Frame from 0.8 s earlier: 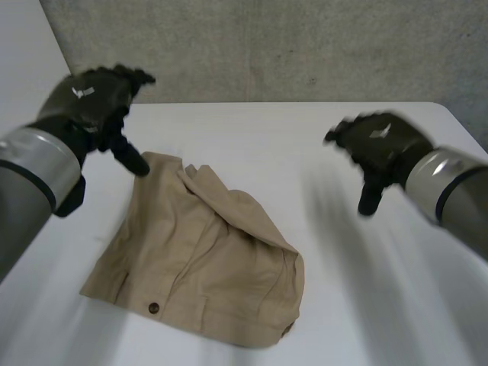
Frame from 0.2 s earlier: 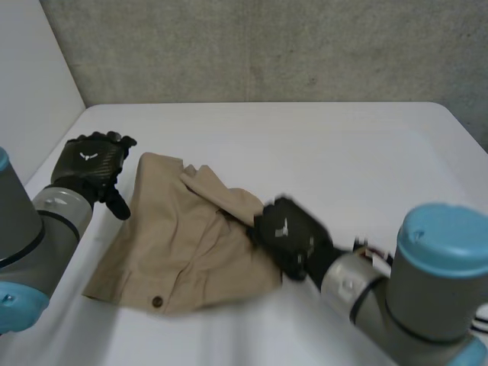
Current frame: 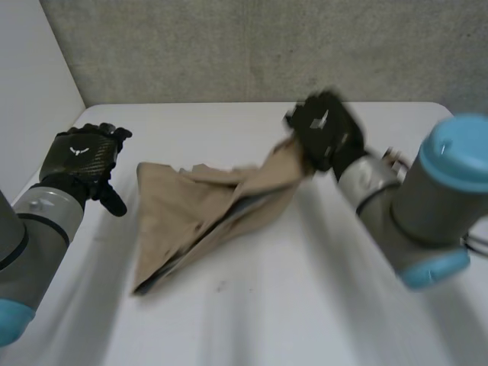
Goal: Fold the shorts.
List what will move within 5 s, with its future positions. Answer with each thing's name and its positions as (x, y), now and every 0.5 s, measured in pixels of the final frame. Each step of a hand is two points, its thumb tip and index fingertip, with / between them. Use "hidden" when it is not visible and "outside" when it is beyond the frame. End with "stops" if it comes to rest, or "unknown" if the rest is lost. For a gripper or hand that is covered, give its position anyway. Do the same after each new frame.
khaki shorts: (213, 210) (285, 200) (285, 200) (286, 194) (291, 197) (291, 201) (291, 201) (291, 195) (292, 192) (269, 189) (267, 223)
left robot hand: (121, 212)/(130, 134) (122, 213)/(133, 131) (156, 198)/(171, 133) (174, 197)/(191, 140) (178, 181)/(188, 158) (181, 184)/(191, 158) (181, 183)/(192, 158) (182, 191)/(193, 160) (181, 186)/(190, 163) (151, 179)/(160, 159) (161, 248)/(174, 226)
right robot hand: (308, 165)/(294, 138) (362, 169)/(343, 100) (300, 243)/(284, 185) (274, 249)/(268, 230) (326, 268)/(309, 237) (309, 290)/(296, 239) (300, 285)/(291, 247) (312, 263)/(303, 239) (331, 253)/(320, 228) (383, 190)/(369, 169) (382, 240)/(363, 219)

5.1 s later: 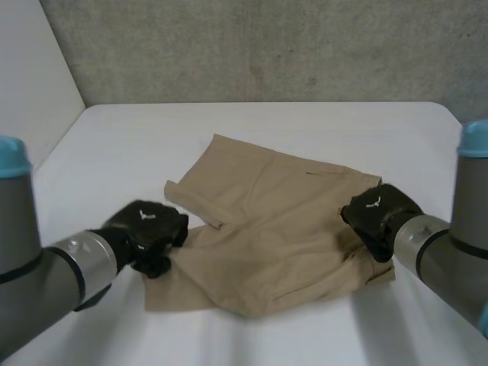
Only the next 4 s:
khaki shorts: (268, 232) (248, 234) (267, 267) (271, 230) (273, 237) (279, 238) (286, 238) (328, 242) (291, 258)
left robot hand: (165, 265)/(180, 242) (127, 213)/(142, 183) (171, 226)/(185, 202) (191, 175)/(205, 144) (189, 155)/(210, 91) (184, 194)/(206, 123) (179, 233)/(203, 155) (170, 234)/(194, 153) (177, 216)/(204, 131)
right robot hand: (379, 257)/(358, 235) (427, 193)/(405, 169) (403, 227)/(387, 216) (378, 177)/(368, 150) (393, 143)/(386, 80) (402, 192)/(394, 150) (411, 241)/(403, 220) (381, 191)/(364, 168) (313, 232)/(270, 164)

